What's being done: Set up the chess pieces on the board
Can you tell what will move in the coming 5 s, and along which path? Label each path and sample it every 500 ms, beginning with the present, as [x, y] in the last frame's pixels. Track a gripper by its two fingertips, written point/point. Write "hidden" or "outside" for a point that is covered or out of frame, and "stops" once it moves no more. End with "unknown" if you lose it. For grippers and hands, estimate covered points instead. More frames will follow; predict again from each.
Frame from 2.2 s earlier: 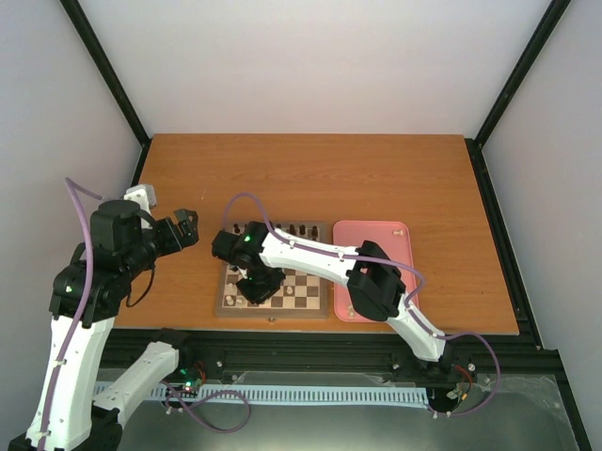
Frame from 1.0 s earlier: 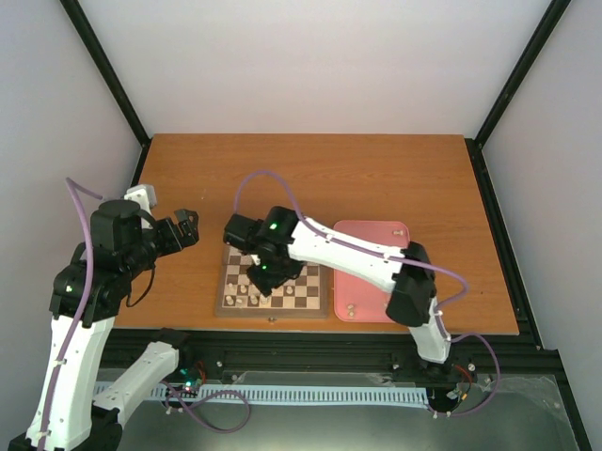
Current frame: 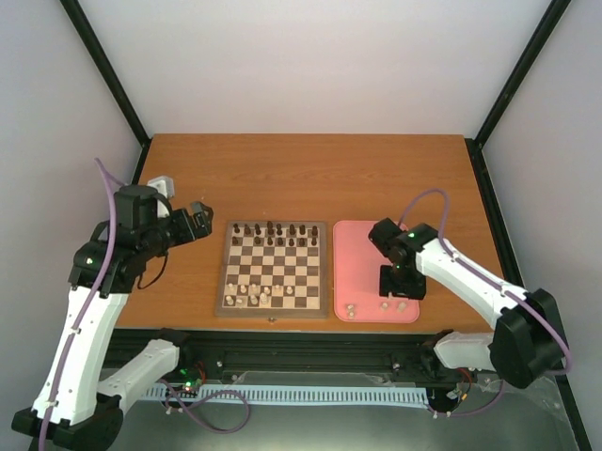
white chess king: [401, 307] [401, 307] [401, 307] [402, 306] [404, 301] hidden hidden hidden [277, 297] stops
robot's right gripper: [388, 294]/[409, 296] [392, 302]/[411, 306] [395, 305]/[408, 308] [397, 306]/[405, 308] [403, 299]/[407, 300] [366, 270]/[370, 270] [286, 294]/[290, 292] [275, 298]/[279, 296] stops

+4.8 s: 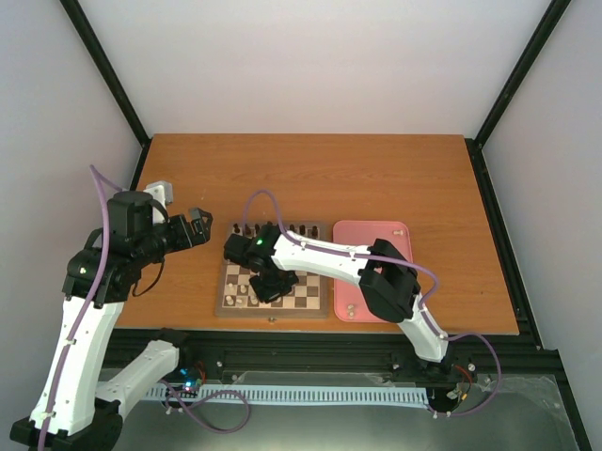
robot's right gripper: [275, 298]/[279, 296] [275, 298]/[280, 295] [275, 299]/[279, 296] [275, 299]/[279, 297] [273, 299]/[281, 295] [273, 291]/[289, 283] [344, 281]/[365, 277] [377, 289]/[397, 290] [381, 292]/[396, 293] [385, 296]/[394, 296] [391, 287]/[394, 287]

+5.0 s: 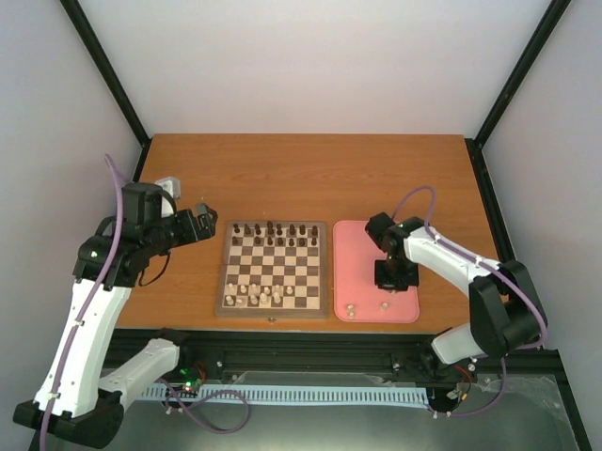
white chess bishop: [392, 289] hidden hidden hidden [289, 299] stops
robot's right gripper: [391, 289]/[394, 289] [321, 270]/[324, 269] [290, 294]/[293, 293] [286, 297]/[289, 296] [287, 300]/[289, 299] [286, 301]/[292, 299] [282, 302]/[291, 297] [285, 296]/[301, 290] [347, 297]/[371, 293] [379, 308]/[400, 310] [374, 307]/[391, 308]

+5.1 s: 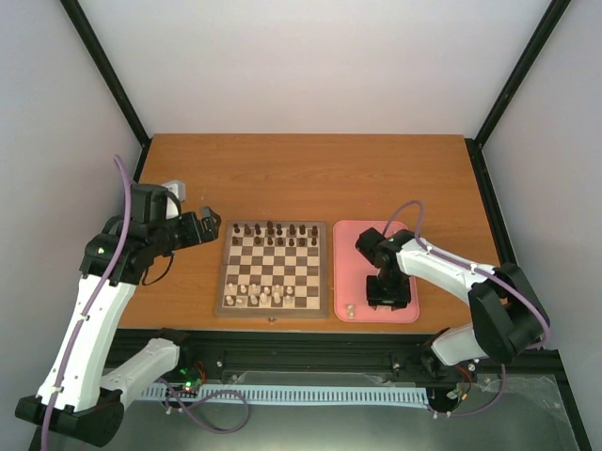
white chess rook: [384, 306] [384, 306] [384, 306] [384, 306] [385, 305] hidden hidden hidden [312, 298] stops
robot's right gripper: [375, 307]/[391, 308] [377, 309]/[391, 310] [379, 308]/[390, 309] [379, 308]/[392, 309] [383, 305]/[386, 306] [374, 271]/[378, 271] [320, 292]/[324, 291] [310, 299]/[313, 298] [309, 299]/[313, 298] [312, 301]/[315, 299] [309, 303]/[318, 300]

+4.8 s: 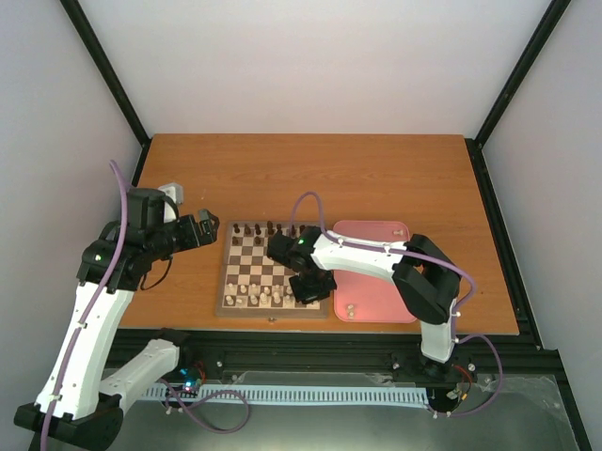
white chess knight: [350, 307] [350, 307] [350, 307] [350, 307] [350, 307] [351, 307] [353, 307] hidden hidden [298, 201] [279, 191]
white chess pawn: [351, 314] [351, 314] [351, 314] [351, 314] [351, 314] [352, 313] [350, 304] [344, 288] hidden [292, 200] [272, 191]
robot's left gripper: [182, 230]/[218, 221] [182, 230]/[218, 221] [182, 230]/[218, 221] [183, 230]/[219, 221] [185, 230]/[221, 221] [185, 230]/[221, 221] [185, 230]/[221, 221] [184, 230]/[220, 221] [205, 223]/[235, 214] [239, 209]/[251, 194] [251, 201]/[254, 185]
robot's right gripper: [311, 302]/[317, 300] [304, 300]/[318, 295] [322, 276]/[341, 272] [343, 295]/[361, 292] [343, 305]/[357, 303] [344, 307]/[355, 305] [350, 307]/[356, 306] [337, 281]/[343, 280] [329, 269]/[335, 268] [309, 209]/[315, 209] [278, 187]/[283, 188]

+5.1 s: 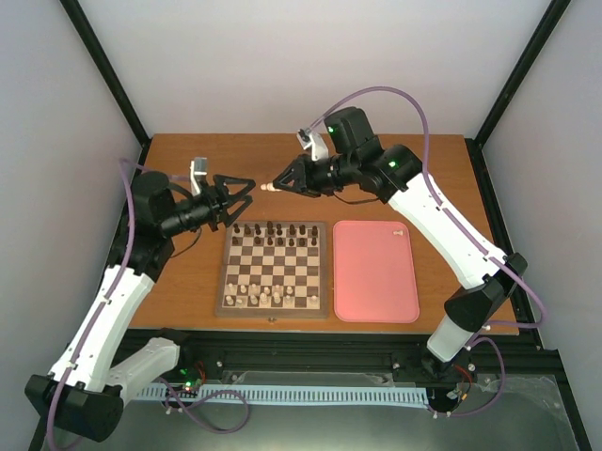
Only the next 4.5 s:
white chess knight: [272, 187] [265, 181] [264, 182] [265, 182] [265, 182] [270, 187] [289, 202] hidden hidden hidden
white chess pawn: [264, 187] [258, 181] [255, 181] [256, 181] [256, 181] [257, 188] [258, 209] hidden hidden hidden
robot's left gripper: [252, 199]/[255, 184] [257, 194]/[259, 180] [256, 180]/[257, 168] [257, 180]/[258, 169] [258, 183]/[259, 176] [257, 183]/[257, 178] [255, 209]/[257, 207] [267, 253]/[270, 253] [290, 271]/[293, 272] [302, 266]/[305, 268]
robot's right gripper: [275, 184]/[280, 186] [267, 179]/[271, 180] [267, 179]/[271, 181] [266, 178]/[270, 179] [265, 177]/[270, 179] [266, 180]/[271, 182] [290, 200]/[296, 201] [316, 228]/[322, 228] [321, 234]/[328, 234] [325, 236]/[331, 236]

